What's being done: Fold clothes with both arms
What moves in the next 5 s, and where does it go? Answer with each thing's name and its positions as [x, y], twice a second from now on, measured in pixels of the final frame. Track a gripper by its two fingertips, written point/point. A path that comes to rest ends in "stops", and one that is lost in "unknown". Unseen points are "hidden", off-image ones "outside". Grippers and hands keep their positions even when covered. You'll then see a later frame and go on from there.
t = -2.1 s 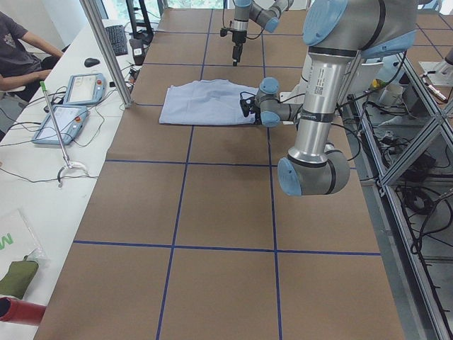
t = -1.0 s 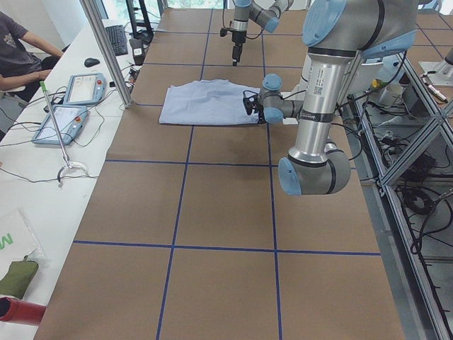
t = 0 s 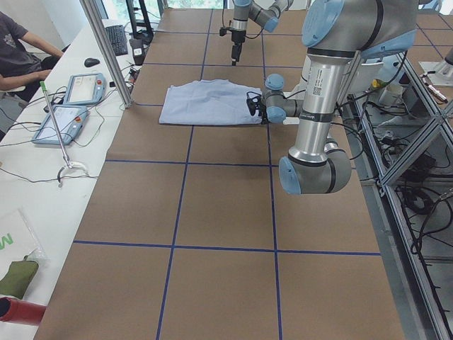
robot's left gripper: [263, 124]/[260, 116] [263, 124]/[260, 117] [262, 124]/[259, 117] [261, 124]/[259, 118] [261, 124]/[259, 119] [259, 121]/[259, 121] [258, 118]/[257, 118] [258, 114]/[258, 113] stops
robot's right gripper: [234, 66]/[237, 62] [234, 65]/[237, 61] [233, 65]/[236, 61] [233, 65]/[236, 61] [233, 65]/[236, 61] [233, 65]/[236, 61] [233, 66]/[237, 62] [239, 74]/[244, 69] [248, 83]/[253, 78] [255, 90]/[261, 83] [254, 93]/[260, 86]

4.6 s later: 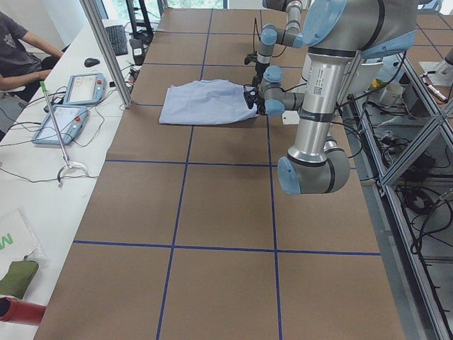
robot's right gripper: [255, 91]/[261, 84] [253, 94]/[259, 87] [253, 94]/[258, 88] [254, 94]/[258, 89] [254, 93]/[259, 87] [254, 93]/[259, 87] [255, 93]/[259, 87] [256, 92]/[258, 90] [256, 91]/[256, 90] [256, 88]/[256, 88] [263, 86]/[263, 85]

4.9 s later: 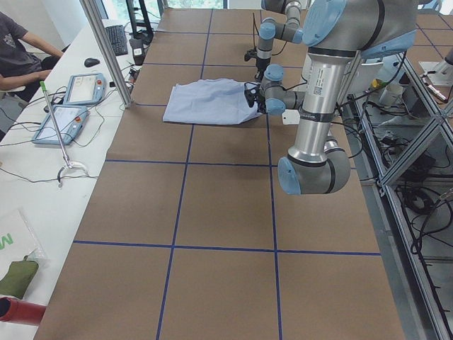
light blue shirt: [215, 101] [229, 101] [243, 100] [250, 100] [248, 100] [247, 101] [242, 101] [240, 101] [238, 101] stops
robot's left gripper: [260, 111]/[260, 110] [270, 103]/[270, 102] [285, 93]/[285, 93] [295, 85]/[295, 85] [285, 89]/[285, 89] [264, 86]/[264, 85] [244, 93]/[244, 92] [232, 102]/[232, 101] [225, 109]/[225, 109] [223, 110]/[223, 110] [222, 112]/[220, 105]
robot's right gripper: [261, 86]/[261, 86] [272, 81]/[272, 81] [281, 71]/[281, 70] [289, 61]/[289, 60] [274, 64]/[275, 64] [259, 65]/[259, 64] [242, 67]/[243, 66] [231, 72]/[231, 72] [225, 78]/[226, 78] [221, 81]/[221, 80] [214, 82]/[220, 78]

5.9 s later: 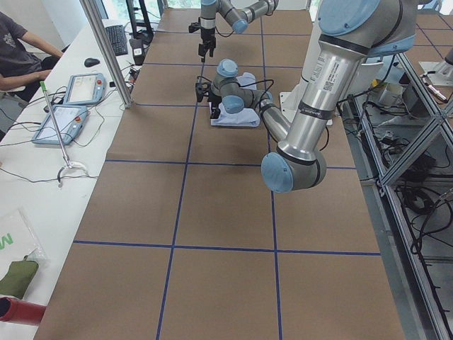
robot's left gripper: [210, 119]/[208, 104] [189, 131]/[188, 114] [166, 149]/[169, 132] [151, 168]/[160, 150] [148, 180]/[159, 161] [150, 202]/[159, 183] [163, 227]/[173, 207] [177, 242]/[183, 218] [182, 250]/[189, 225] [185, 252]/[192, 227] [185, 252]/[192, 227]
robot's right gripper: [203, 60]/[210, 55] [197, 37]/[200, 30] [196, 22]/[196, 15] [196, 6]/[197, 1] [200, 9]/[202, 4] [200, 8]/[202, 1] [203, 7]/outside [210, 3]/outside [221, 4]/outside [226, 6]/[228, 1] [227, 9]/[228, 4]

